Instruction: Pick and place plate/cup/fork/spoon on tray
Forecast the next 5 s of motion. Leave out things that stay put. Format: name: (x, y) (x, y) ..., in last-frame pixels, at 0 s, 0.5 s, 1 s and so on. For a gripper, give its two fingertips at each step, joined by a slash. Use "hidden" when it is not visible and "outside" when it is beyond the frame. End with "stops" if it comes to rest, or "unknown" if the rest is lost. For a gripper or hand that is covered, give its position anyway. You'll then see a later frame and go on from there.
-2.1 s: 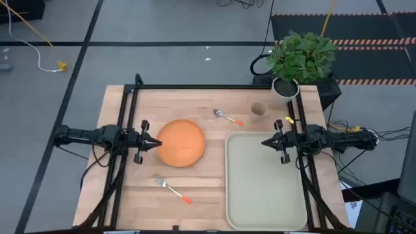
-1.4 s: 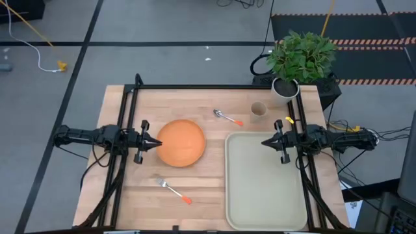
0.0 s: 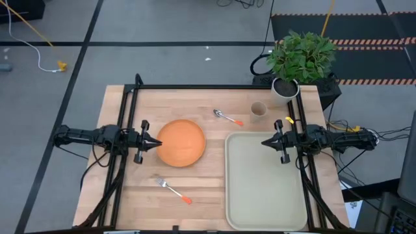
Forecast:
robot's left gripper: (162, 144)/(162, 145) (162, 144)/(162, 145) (162, 144)/(162, 145) (162, 143)/(162, 145) (162, 141)/(162, 143) (160, 135)/(160, 137) (163, 136)/(162, 137) (194, 154)/(193, 156) (202, 151)/(202, 152) stops
robot's right gripper: (261, 144)/(261, 144) (261, 144)/(261, 144) (267, 134)/(267, 134) (262, 120)/(262, 120) (256, 112)/(256, 112) (256, 107)/(256, 107) (254, 111)/(254, 111) (256, 113)/(256, 112) (256, 119)/(257, 116) stops

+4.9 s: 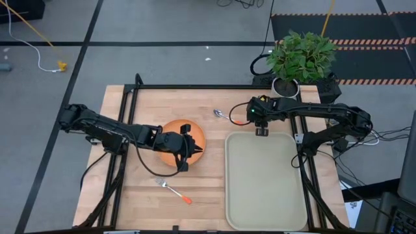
robot's left gripper: (203, 149)/(202, 151) (204, 149)/(204, 151) (204, 149)/(204, 151) (205, 149)/(205, 151) (204, 153)/(204, 155) (203, 156)/(203, 158) (203, 157)/(203, 159) (200, 161)/(200, 170) (192, 162)/(192, 169) (190, 161)/(190, 165) (186, 163)/(186, 163)
robot's right gripper: (255, 119)/(256, 114) (255, 118)/(255, 118) (247, 127)/(247, 127) (241, 147)/(241, 147) (239, 148)/(239, 148) (238, 143)/(238, 142) (235, 148)/(236, 142) (243, 162)/(243, 155) (250, 179)/(249, 171) stops

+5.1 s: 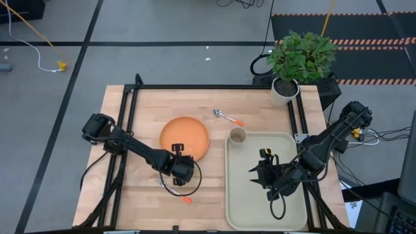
orange plate: (185, 140) (194, 139) (223, 146) (245, 158) (250, 164) (255, 169) (257, 172) (256, 170) stops
robot's left gripper: (185, 163)/(185, 163) (192, 164)/(192, 164) (214, 174)/(214, 174) (235, 186)/(234, 187) (246, 199)/(245, 199) (244, 195)/(244, 195) (241, 187)/(241, 188) (244, 188)/(241, 192) (242, 193)/(239, 199) (203, 198)/(201, 204) (180, 190)/(179, 195)
robot's right gripper: (250, 179)/(249, 171) (251, 178)/(250, 170) (262, 181)/(261, 176) (269, 180)/(269, 178) (269, 181)/(269, 181) (269, 182)/(269, 181) (269, 182)/(269, 181) (269, 183)/(269, 182) (268, 185)/(268, 184) (262, 190)/(262, 190) (260, 192)/(260, 191)

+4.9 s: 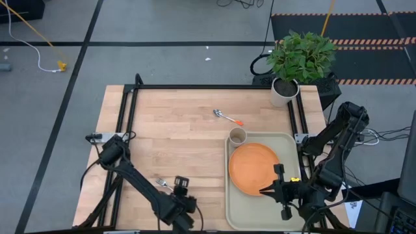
fork with orange handle: (174, 190) (174, 190) (174, 190) (186, 190) (198, 190) (218, 187) (242, 193) (258, 198) (258, 199) (257, 198) (255, 197)
robot's left gripper: (184, 191)/(182, 197) (174, 188)/(173, 194) (171, 186)/(169, 191) (172, 189)/(172, 190) (188, 192)/(188, 192) (210, 182)/(210, 182) (237, 191)/(237, 192) (251, 198)/(251, 198) stops
robot's right gripper: (260, 192)/(260, 191) (260, 192)/(260, 191) (258, 195)/(258, 195) (258, 195)/(258, 195) (260, 200)/(260, 199) (269, 199)/(268, 199) (272, 190)/(272, 190) (272, 186)/(272, 186) stops

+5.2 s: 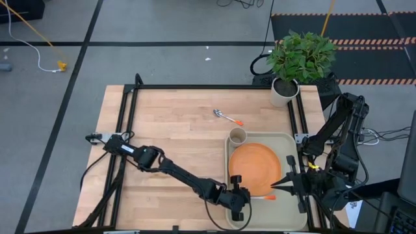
robot's left gripper: (250, 198)/(250, 198) (249, 196)/(250, 200) (248, 190)/(248, 194) (234, 142)/(234, 147) (223, 115)/(223, 119) (223, 112)/(222, 115) (220, 116)/(220, 119) (208, 120)/(207, 124) (196, 121)/(196, 124) stops
robot's right gripper: (272, 187)/(272, 186) (272, 187)/(272, 186) (271, 187)/(271, 186) (265, 178)/(265, 177) (258, 153)/(258, 153) (251, 122)/(251, 121) (245, 116)/(245, 116) (241, 108)/(242, 108) (233, 118)/(234, 116) stops

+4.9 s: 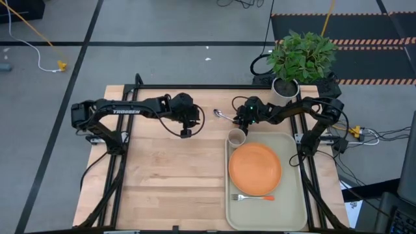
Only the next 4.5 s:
robot's left gripper: (199, 120)/(199, 124) (199, 120)/(199, 124) (201, 119)/(201, 123) (214, 122)/(214, 126) (214, 121)/(214, 125) (215, 121)/(215, 124) stops

